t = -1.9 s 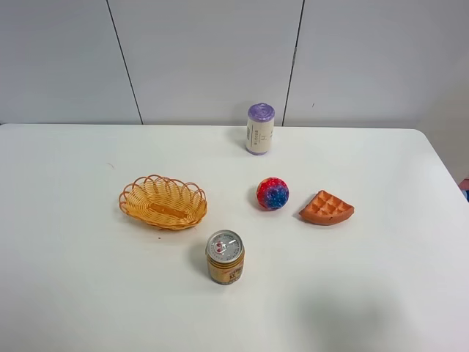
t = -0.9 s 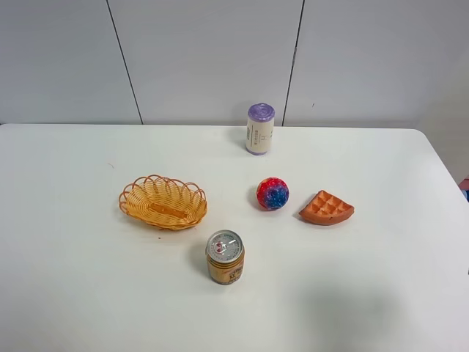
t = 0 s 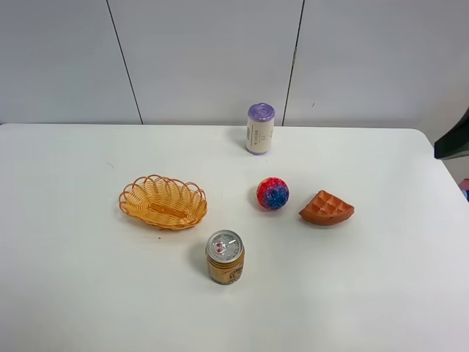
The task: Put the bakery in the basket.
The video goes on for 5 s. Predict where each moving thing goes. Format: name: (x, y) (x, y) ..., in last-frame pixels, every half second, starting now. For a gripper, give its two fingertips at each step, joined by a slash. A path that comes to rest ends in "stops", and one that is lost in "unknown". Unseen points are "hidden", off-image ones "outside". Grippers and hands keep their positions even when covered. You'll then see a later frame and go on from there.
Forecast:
black robot gripper: (435, 158)/(468, 169) (404, 135)/(468, 142) (359, 168)/(409, 148) (347, 187)/(376, 155) (338, 201)/(356, 162) (329, 209)/(345, 169) (321, 214)/(338, 175) (320, 215)/(337, 176) (323, 224)/(336, 184) (322, 224)/(335, 185) (318, 220)/(332, 182)

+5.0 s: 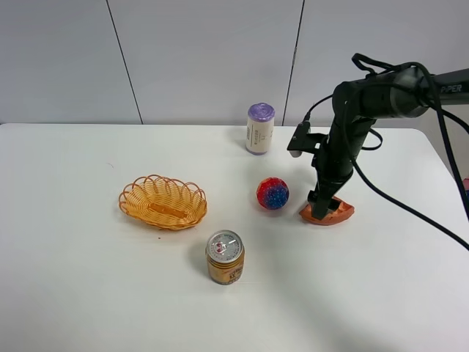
brown waffle wedge: (327, 209) (327, 209) (327, 209) (326, 210) (343, 201) (283, 169) (194, 143) (160, 175) (160, 190) (154, 193) (148, 195)
black robot gripper: (317, 219)/(332, 181) (321, 229)/(331, 190) (319, 232)/(330, 194) (318, 228)/(327, 199) (328, 216)/(339, 189) (265, 182)/(278, 156) (176, 154)/(189, 130) (143, 186)/(154, 164) (147, 201)/(157, 178) (152, 203)/(163, 174) (158, 206)/(169, 170)

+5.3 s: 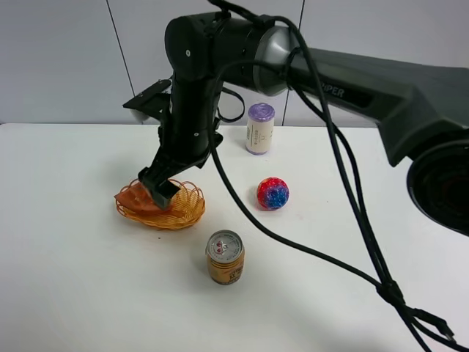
black robot gripper: (161, 208)/(173, 168) (235, 113)/(278, 82) (341, 97)/(407, 78) outside outside outside outside outside outside outside outside

